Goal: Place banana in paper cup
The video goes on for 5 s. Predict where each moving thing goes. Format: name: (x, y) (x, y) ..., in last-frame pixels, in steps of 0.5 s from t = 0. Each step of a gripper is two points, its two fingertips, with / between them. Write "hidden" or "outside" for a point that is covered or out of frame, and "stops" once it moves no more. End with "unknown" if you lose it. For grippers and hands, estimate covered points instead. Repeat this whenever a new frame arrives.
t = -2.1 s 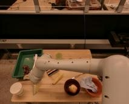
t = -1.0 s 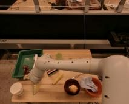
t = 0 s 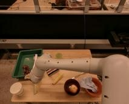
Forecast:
yellow banana: (58, 79) (58, 79) (58, 79) (58, 79) (58, 79) (58, 79) (58, 79) (58, 79) (57, 80) (54, 76) (51, 73)
robot's right gripper: (33, 93)/(24, 79) (45, 88)/(37, 75) (55, 87)/(47, 74) (55, 86)/(48, 73) (59, 83)/(52, 72) (59, 83)/(52, 72) (58, 85)/(51, 75) (57, 82)/(54, 78) (55, 81)/(53, 78) (51, 76)/(49, 74) (49, 74)/(47, 72)

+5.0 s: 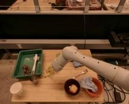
yellow banana: (51, 73) (40, 72) (19, 71) (7, 74) (3, 78) (3, 84) (6, 89) (8, 88) (9, 88) stops
robot's right gripper: (49, 74)/(47, 72) (40, 74)/(38, 71) (17, 72)/(14, 69) outside outside outside (3, 93)/outside (1, 91)/outside (4, 91)/(1, 88) (4, 91)/(2, 88) (7, 94)/outside

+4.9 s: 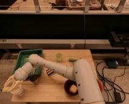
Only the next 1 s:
yellow banana: (10, 88) (10, 89) (17, 88)
robot's right gripper: (6, 93)/(0, 86) (8, 95)/outside (9, 94)/(0, 83)

